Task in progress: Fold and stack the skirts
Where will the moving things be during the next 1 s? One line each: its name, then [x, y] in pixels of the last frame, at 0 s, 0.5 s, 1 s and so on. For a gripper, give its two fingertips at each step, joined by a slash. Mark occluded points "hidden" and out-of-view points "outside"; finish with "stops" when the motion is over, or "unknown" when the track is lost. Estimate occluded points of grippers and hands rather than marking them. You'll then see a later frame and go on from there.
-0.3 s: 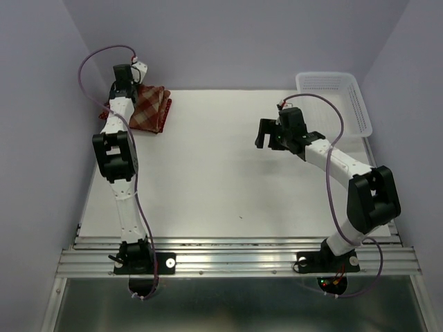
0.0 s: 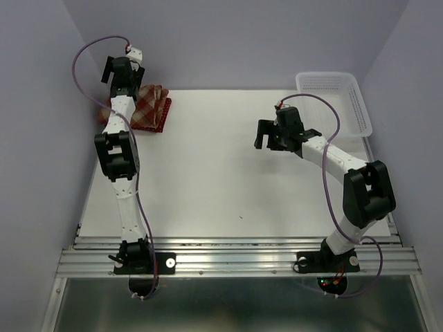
robot's left gripper: [106, 76]/[127, 82] [112, 74]/[135, 75] [115, 124]/[136, 108]
robot's right gripper: [256, 144]/[278, 145] [259, 140]/[281, 141] [277, 149]/[300, 152]

